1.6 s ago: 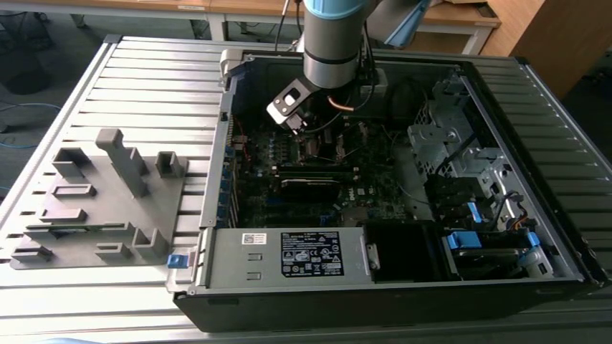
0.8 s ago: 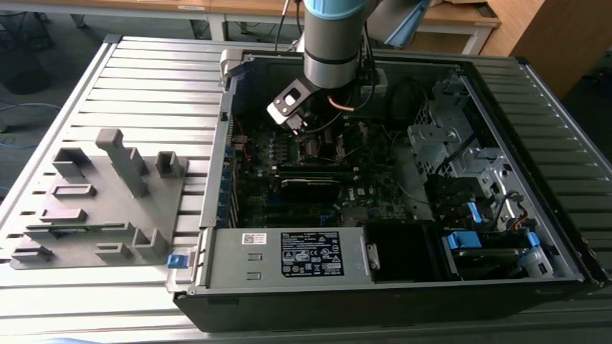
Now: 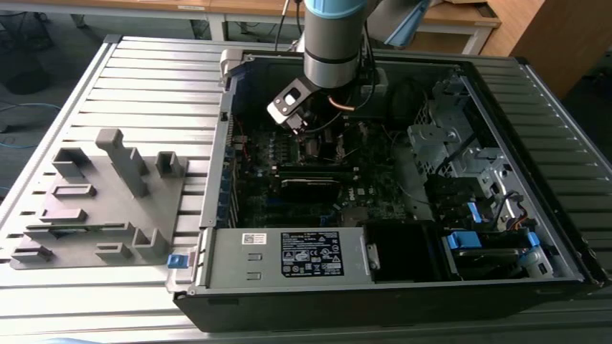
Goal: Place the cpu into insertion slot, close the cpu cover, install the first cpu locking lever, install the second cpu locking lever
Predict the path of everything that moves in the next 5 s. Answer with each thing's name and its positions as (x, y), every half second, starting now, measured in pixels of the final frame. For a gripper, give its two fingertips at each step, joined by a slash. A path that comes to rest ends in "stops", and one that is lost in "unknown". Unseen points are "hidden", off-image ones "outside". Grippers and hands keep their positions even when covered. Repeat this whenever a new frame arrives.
gripper: (325, 156)/(322, 136) (325, 153)/(323, 133) (325, 151)/(323, 131) (325, 151)/(323, 131) (326, 150)/(323, 131) (326, 150)/(323, 130) (326, 150)/(323, 130) (325, 148)/(323, 134) (325, 145)/(324, 137) stops

